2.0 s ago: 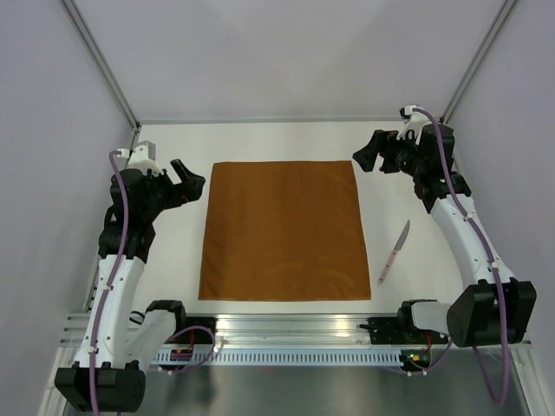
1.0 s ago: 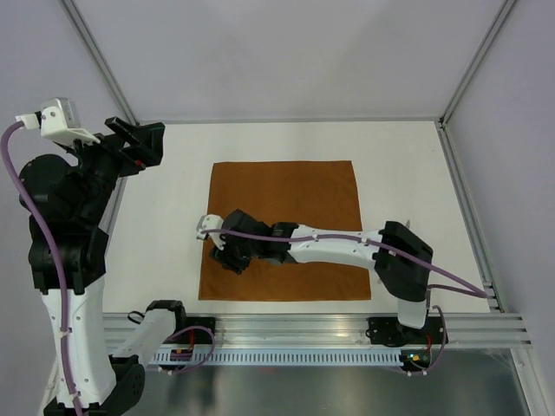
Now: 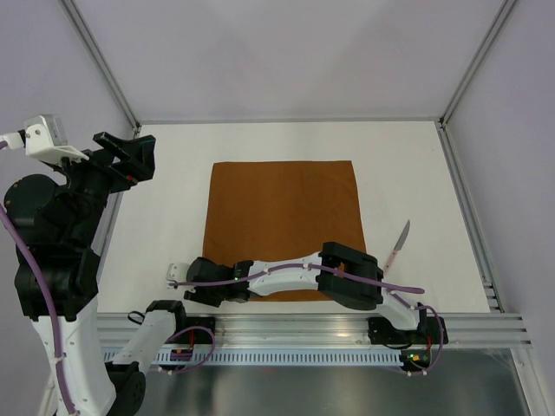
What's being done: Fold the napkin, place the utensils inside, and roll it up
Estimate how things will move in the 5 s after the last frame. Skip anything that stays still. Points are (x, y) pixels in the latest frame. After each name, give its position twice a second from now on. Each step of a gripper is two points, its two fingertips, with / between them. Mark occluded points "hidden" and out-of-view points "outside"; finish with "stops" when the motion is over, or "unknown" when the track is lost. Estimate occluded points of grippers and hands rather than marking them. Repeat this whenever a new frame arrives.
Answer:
brown cloth napkin: (284, 231) (285, 231) (286, 229) (292, 224) (300, 217) (307, 212) (311, 208) (314, 206) stops
robot's left gripper: (117, 145)/(151, 134) (121, 147)/(154, 137) (126, 148)/(159, 137) (145, 150)/(175, 140) (161, 153)/(188, 143) (165, 151)/(191, 142) (168, 151)/(194, 142) (171, 151)/(197, 141) (172, 150)/(198, 141) stops
robot's right gripper: (205, 296)/(207, 285) (207, 285)/(207, 284) (210, 273)/(210, 273) (228, 223)/(228, 223) (272, 190)/(272, 190) (300, 174)/(300, 174) (319, 164)/(319, 164) (331, 155)/(331, 155) (337, 157)/(337, 157) (342, 156)/(342, 156) (343, 159)/(343, 159)

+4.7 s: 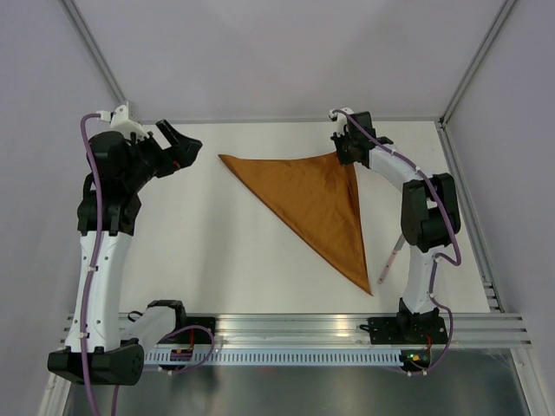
robot's left gripper: (174, 152)/(199, 142) (175, 154)/(200, 145) (177, 156)/(202, 147) (180, 164)/(204, 154) (189, 176)/(211, 167) (194, 178)/(214, 170) stops
robot's right gripper: (342, 156)/(342, 156) (344, 158)/(344, 158) (345, 160)/(345, 160) (344, 157)/(359, 152) (391, 199)/(407, 195) (399, 245)/(410, 240) (400, 259)/(406, 255) (399, 252)/(405, 249) (396, 235)/(403, 232) (393, 235)/(403, 231) (389, 251)/(398, 246)

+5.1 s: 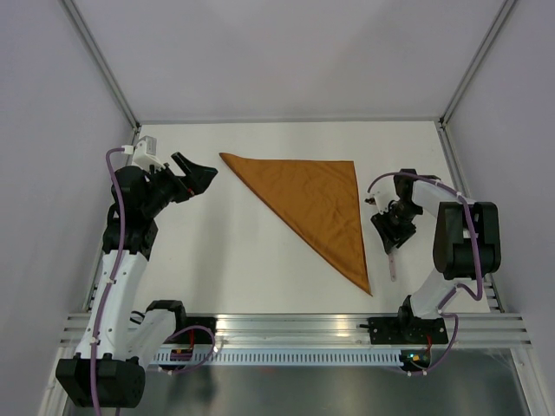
knife with pink handle: (390, 246) (393, 248) (387, 235) (343, 214) (299, 203) (286, 205) (284, 210) stops
robot's left gripper: (194, 178)/(215, 170) (195, 178)/(215, 170) (195, 178)/(215, 170) (195, 174)/(215, 166) (192, 171)/(213, 162) (192, 172)/(213, 163) (192, 173)/(213, 164) (192, 173)/(213, 164) (192, 173)/(212, 164) (194, 172)/(215, 165) (279, 200)/(302, 216)
robot's right gripper: (387, 252)/(396, 247) (392, 251)/(395, 249) (391, 238)/(391, 238) (369, 204)/(369, 204) (303, 207)/(303, 207) (291, 210)/(291, 210) (288, 214)/(288, 214) (289, 215)/(289, 215) (287, 215)/(289, 214) (284, 210)/(289, 207) (368, 143)/(377, 143)

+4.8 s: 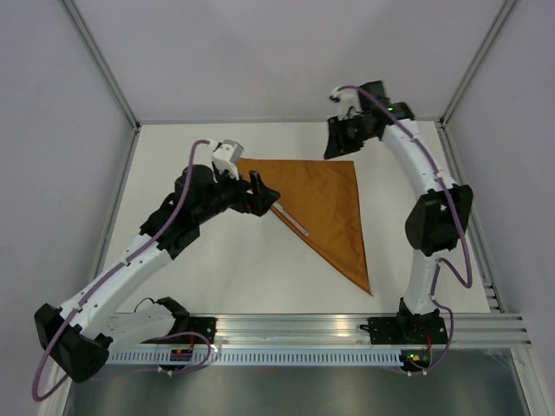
brown cloth napkin: (315, 205) (315, 205) (315, 205) (315, 205) (315, 205) (314, 202) (310, 198) (305, 195) (302, 192) stops
robot's left gripper: (252, 184)/(277, 192) (326, 247)/(341, 274) (353, 274)/(359, 298) (363, 278)/(367, 297) (366, 284)/(368, 291) (368, 278)/(368, 278) (318, 201)/(318, 201) (279, 194)/(279, 194) (268, 189)/(268, 189) (265, 192)/(265, 192) (253, 189)/(265, 184)
robot's right gripper: (325, 157)/(333, 155) (387, 155)/(395, 156) (386, 157)/(394, 158) (387, 156)/(395, 157) (386, 157)/(394, 158) (386, 158)/(394, 159) (385, 158)/(393, 159) (385, 158)/(392, 159) (382, 158)/(390, 159) (379, 158)/(387, 159) (377, 159)/(385, 160)

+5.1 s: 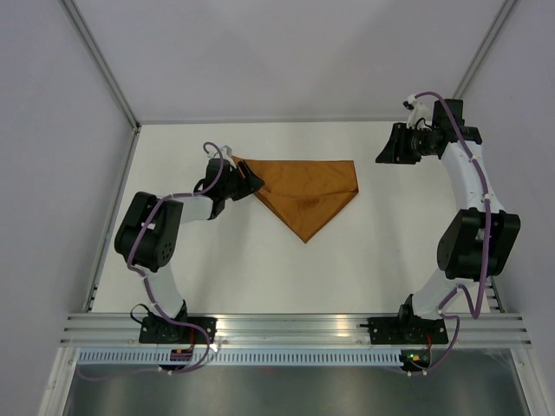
brown cloth napkin: (301, 191) (301, 191) (301, 191) (300, 191) (300, 191) (304, 193) (308, 195) (313, 198) (321, 204) (323, 207) (324, 209)
robot's left gripper: (251, 188)/(263, 182) (224, 171)/(234, 164) (226, 172)/(234, 165) (227, 165)/(229, 164) (227, 166)/(227, 166) (238, 153)/(238, 153) (282, 181)/(282, 181) (297, 205)/(297, 205) (311, 224)/(311, 224) (321, 234)/(321, 234) (325, 239)/(329, 247)
robot's right gripper: (377, 160)/(385, 160) (363, 164)/(371, 164) (352, 168)/(359, 168) (344, 172)/(351, 171) (335, 178)/(342, 176) (326, 187)/(333, 184) (329, 185)/(336, 182) stops

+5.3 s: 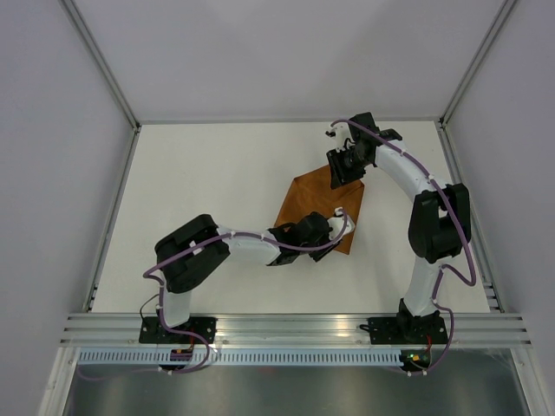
robot's left gripper: (326, 241)/(331, 249) (333, 243)/(339, 253) (327, 209)/(339, 221) (242, 188)/(257, 186) (234, 185)/(249, 182) (237, 186)/(252, 184) (243, 190)/(258, 190) (248, 193)/(262, 193) (256, 195)/(270, 198) (262, 205)/(276, 212) (286, 219)/(295, 234)
robot's right gripper: (333, 186)/(340, 184) (332, 186)/(340, 183) (336, 184)/(343, 180) (317, 234)/(322, 221) (306, 243)/(310, 227) (314, 249)/(317, 233) (320, 243)/(323, 229) (320, 243)/(321, 236) (321, 241)/(321, 238) (322, 241)/(322, 239) (325, 245)/(325, 244)

